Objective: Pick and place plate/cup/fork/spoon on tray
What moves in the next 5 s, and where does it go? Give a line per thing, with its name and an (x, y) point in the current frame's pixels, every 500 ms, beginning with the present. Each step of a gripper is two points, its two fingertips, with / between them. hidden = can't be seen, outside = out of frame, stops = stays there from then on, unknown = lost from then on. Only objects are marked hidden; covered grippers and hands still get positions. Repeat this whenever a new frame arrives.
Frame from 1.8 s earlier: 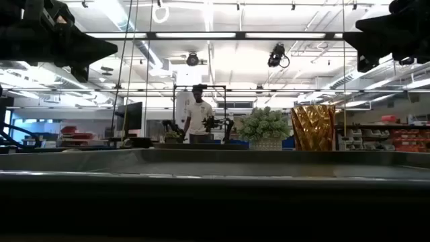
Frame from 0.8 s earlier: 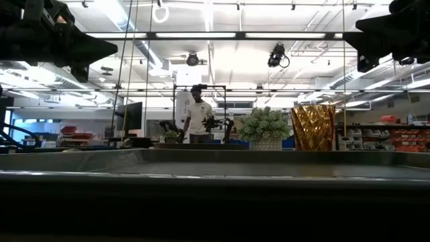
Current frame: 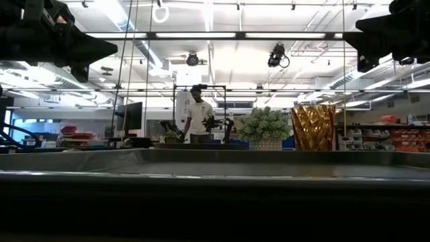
robot's left gripper: (117, 49)/(117, 49) (117, 49)/(117, 49) (112, 12)/(112, 11) (126, 10)/(125, 9) (170, 45)/(170, 44) (203, 60)/(203, 60) (251, 79)/(251, 79) (272, 83)/(272, 83) (292, 80)/(292, 80) (302, 73)/(303, 72) (304, 92)/(305, 92)
robot's right gripper: (355, 26)/(344, 36) (355, 26)/(344, 36) (355, 26)/(344, 36) (354, 26)/(343, 36) outside/(346, 9) (331, 43)/(332, 50) (333, 67)/(339, 71) (339, 101)/(346, 105) (337, 110)/(345, 113) (332, 110)/(340, 114) (332, 121)/(340, 124)

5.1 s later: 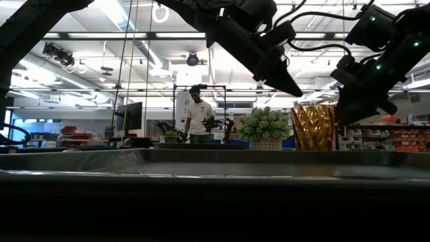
amber faceted cup: (314, 130) (301, 130) (293, 126) (290, 119) (300, 108) (321, 108) (323, 115) (326, 121) stops
robot's left gripper: (300, 96)/(302, 96) (293, 103)/(294, 106) (288, 106)/(286, 112) (283, 111)/(283, 112) (296, 76)/(296, 76) (323, 75)/(323, 75) (319, 82)/(319, 82) (320, 82)/(319, 81) (326, 79)/(323, 80) (326, 55)/(323, 57) (278, 81)/(276, 81)
robot's right gripper: (331, 122)/(339, 126) (322, 123)/(328, 128) (313, 121)/(319, 126) (313, 119)/(318, 124) (318, 103)/(323, 109) (318, 101)/(322, 107) stops

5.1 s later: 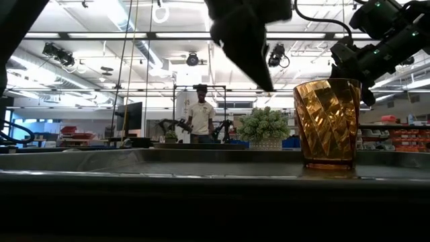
amber faceted cup: (328, 124) (328, 124) (351, 123) (370, 123) (373, 123) (378, 124) stops
robot's left gripper: (271, 94)/(270, 93) (291, 116)/(293, 116) (320, 110)/(324, 109) (332, 94)/(336, 92) (341, 107)/(345, 107) (342, 109)/(342, 107) (372, 94)/(376, 93) (358, 102)/(364, 101) (334, 116)/(338, 116) (289, 113)/(290, 114) (269, 96)/(269, 96)
robot's right gripper: (316, 99)/(321, 105) (315, 98)/(320, 104) (314, 97)/(319, 103) (312, 93)/(316, 99) (311, 93)/(315, 99) (311, 92)/(315, 98) (309, 90)/(313, 97) (309, 90)/(313, 96) (310, 91)/(314, 97) (301, 76)/(304, 83) (288, 76)/(291, 84)

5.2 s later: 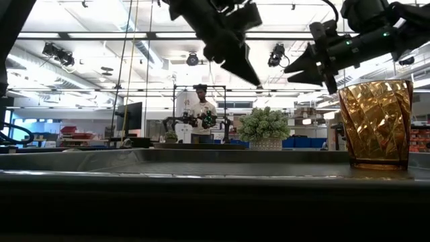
robot's left gripper: (260, 83)/(260, 84) (247, 74)/(247, 74) (221, 69)/(220, 68) (180, 64)/(179, 63) (165, 68)/(164, 68) (149, 82)/(150, 81) (141, 96)/(142, 95) (140, 98)/(142, 97) (140, 99)/(142, 97) (139, 99)/(141, 98) (132, 89)/(132, 89)
robot's right gripper: (284, 71)/(288, 79) (270, 60)/(273, 68) (246, 56)/(250, 64) (242, 57)/(246, 65) (230, 82)/(234, 88) (220, 120)/(226, 123) (226, 127)/(233, 129) (238, 132)/(247, 134) (234, 133)/(242, 135) (219, 129)/(223, 127) (221, 143)/(222, 139)

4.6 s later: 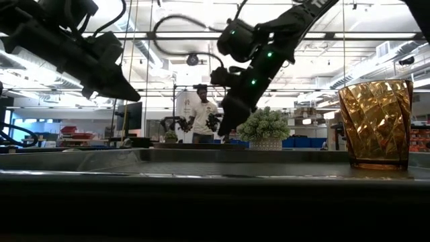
dark round plate: (200, 149) (202, 149) (203, 149) (205, 148) (211, 143) (203, 135) (195, 129) (208, 129) (260, 128) (303, 138) (316, 149)
robot's left gripper: (138, 99)/(140, 98) (132, 90)/(133, 89) (131, 98)/(132, 98) (131, 99)/(132, 98) (131, 99)/(132, 98) (132, 99)/(132, 98) (132, 99)/(132, 98) (132, 99)/(132, 98) (132, 99)/(132, 98) (132, 99)/(132, 98) (139, 88)/(139, 87)
robot's right gripper: (219, 134)/(222, 132) (222, 145)/(223, 140) (222, 153)/(223, 148) (223, 153)/(223, 152) (222, 150)/(222, 150) (211, 135)/(211, 135) (215, 126)/(215, 126) (235, 126)/(235, 126) (320, 125)/(319, 125) (417, 110)/(406, 112) outside

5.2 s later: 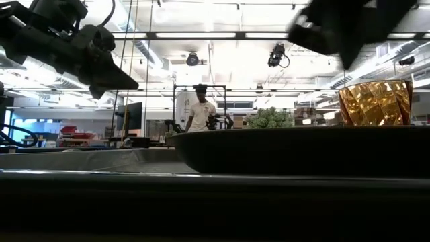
dark round plate: (316, 152) (316, 152) (316, 152) (316, 152) (317, 152) (320, 152) (341, 151) (353, 151) stops
robot's left gripper: (138, 86)/(138, 85) (141, 65)/(140, 63) (143, 90)/(142, 89) (154, 97)/(154, 95) (160, 131)/(159, 129) (180, 158)/(180, 158) (200, 162)/(200, 161) (210, 152)/(210, 151) (170, 140)/(169, 140) (156, 102)/(156, 102) (116, 114)/(117, 115)
robot's right gripper: (370, 45)/(346, 66) (232, 89)/(230, 90) (233, 102)/(234, 102) (243, 79)/(244, 80) (249, 74)/(250, 75) (250, 75)/(251, 76) (250, 76)/(251, 77) (250, 76)/(251, 77) (248, 73)/(249, 74) (239, 61)/(240, 62) (239, 53)/(239, 55)

